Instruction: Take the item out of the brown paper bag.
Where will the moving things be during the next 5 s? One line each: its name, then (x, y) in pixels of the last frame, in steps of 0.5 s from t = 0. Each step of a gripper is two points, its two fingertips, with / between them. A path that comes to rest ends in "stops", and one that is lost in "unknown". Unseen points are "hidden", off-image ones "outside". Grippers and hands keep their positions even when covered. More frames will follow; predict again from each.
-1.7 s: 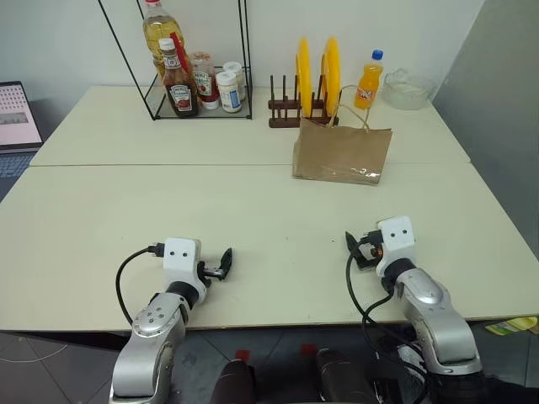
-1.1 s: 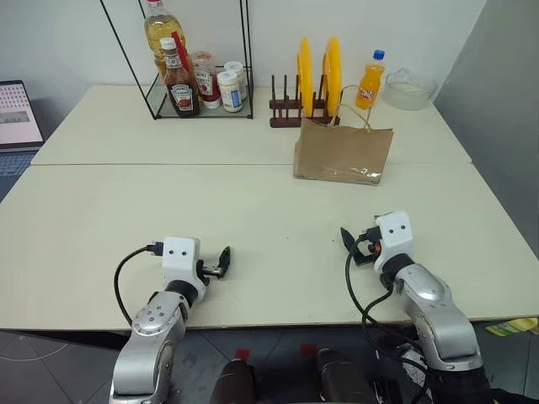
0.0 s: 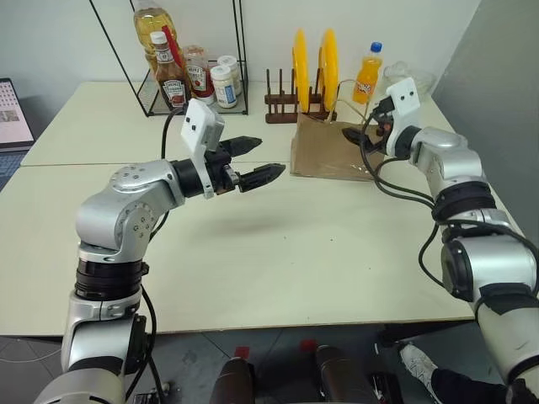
brown paper bag: (339, 148) (339, 148) (339, 148) (339, 148) (339, 148) (336, 147) (326, 142) (305, 136) (272, 143) (253, 149) (236, 154)
left gripper: (262, 141)/(286, 166) (260, 140)/(286, 166) (258, 141)/(284, 166) (255, 139)/(281, 164) (252, 137)/(280, 162) (250, 135)/(278, 159) (237, 134)/(268, 155) (211, 135)/(245, 152) (184, 139)/(221, 155) (171, 148)/(209, 162) (161, 159)/(200, 171)
right gripper: (341, 130)/(371, 114) (326, 124)/(354, 110) (314, 124)/(342, 111) (326, 121)/(350, 109) (337, 120)/(351, 109) (336, 117)/(342, 109) (323, 100)/(328, 95) (296, 80)/(300, 76) (259, 67)/(261, 62) (233, 70)/(236, 65) (210, 76)/(213, 72)

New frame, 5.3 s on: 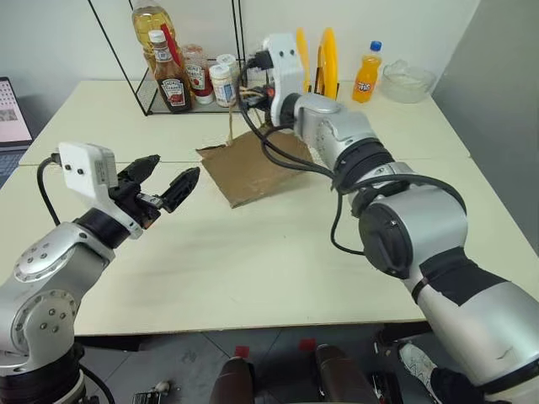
brown paper bag: (255, 162) (264, 166) (268, 172) (273, 173) (275, 171) (276, 170) (279, 171) (283, 173) (279, 182) (274, 205) (275, 224)
left gripper: (160, 156)/(200, 167) (171, 146)/(210, 158) (174, 147)/(211, 160) (174, 146)/(211, 159) (180, 145)/(217, 158) (183, 142)/(220, 156) (182, 140)/(217, 155) (198, 88)/(231, 108) (228, 132)/(247, 158) (233, 178)/(232, 213) (246, 209)/(236, 250)
right gripper: (240, 97)/(243, 93) (255, 106)/(258, 101) (262, 120)/(264, 115) (271, 133)/(275, 121) (273, 132)/(283, 116) (281, 141)/(300, 122) (291, 154)/(318, 133) (323, 210)/(356, 194) (324, 210)/(359, 195) (332, 215)/(365, 199) (330, 231)/(358, 208)

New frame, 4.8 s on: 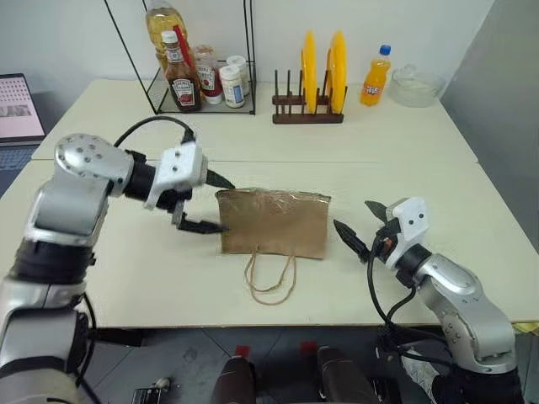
brown paper bag: (274, 224) (276, 224) (275, 224) (274, 217) (271, 208) (269, 205) (272, 204) (277, 202) (281, 200) (281, 199) (283, 204)
left gripper: (236, 188)/(230, 229) (260, 241)/(246, 281) (274, 238)/(269, 255) (282, 220)/(282, 223) (281, 204)/(281, 206) (279, 198)/(279, 201) (279, 174)/(279, 176) (283, 145)/(283, 148) (285, 132)/(285, 135) (283, 117)/(283, 120) (286, 117)/(286, 120)
right gripper: (334, 220)/(365, 201) (326, 248)/(349, 218) (325, 275)/(337, 238) (319, 294)/(317, 254) (292, 280)/(283, 250) (277, 263)/(272, 251) (276, 261)/(275, 258) (277, 264)/(276, 261) (279, 265)/(278, 263) (280, 267)/(279, 264) (301, 277)/(298, 255)

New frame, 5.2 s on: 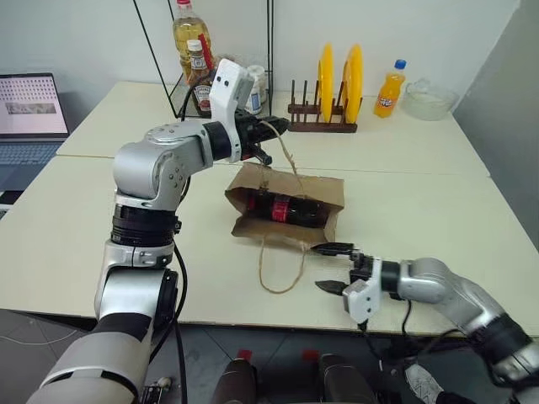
brown paper bag: (286, 206) (277, 206) (277, 206) (281, 206) (284, 208) (287, 208) (282, 203) (279, 203) (276, 201) stops
cola bottle with red label: (287, 209) (280, 209) (281, 207) (281, 207) (281, 208) (283, 207) (282, 204) (279, 204) (306, 206) (350, 207) (395, 209)
left gripper: (289, 122)/(289, 125) (286, 125)/(286, 128) (286, 120)/(286, 124) (286, 120)/(286, 123) (287, 119)/(287, 122) (287, 117)/(287, 120) (283, 114)/(283, 118) (275, 113)/(275, 116) (273, 113)/(273, 116) (274, 115)/(274, 118) (276, 117)/(276, 120)
right gripper: (315, 283)/(310, 248) (312, 256)/(320, 231) (244, 227)/(250, 221) (267, 221)/(280, 204) (271, 222)/(285, 199) (278, 219)/(285, 198) (281, 218)/(288, 194) (284, 222)/(293, 193) (309, 226)/(322, 194) (349, 226)/(365, 196) (389, 226)/(408, 197)

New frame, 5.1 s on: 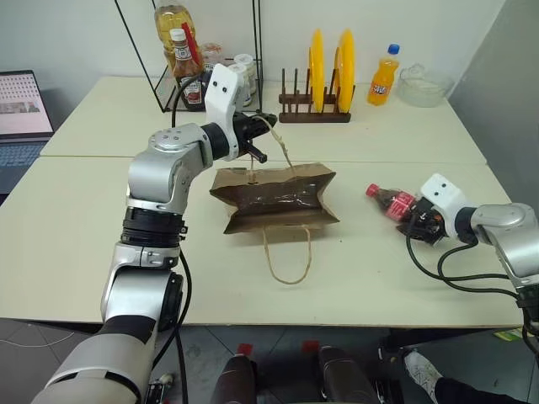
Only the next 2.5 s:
brown paper bag: (275, 199) (273, 196) (272, 188) (272, 180) (270, 177) (265, 177)
left gripper: (276, 117)/(276, 120) (257, 115)/(265, 122) (215, 103)/(248, 120) (209, 93)/(245, 109) (214, 105)/(247, 121) (149, 132)/(190, 145)
right gripper: (397, 226)/(417, 198) (373, 191)/(397, 158) (352, 188)/(383, 166) (343, 185)/(373, 164) (343, 188)/(375, 168) (345, 199)/(379, 185)

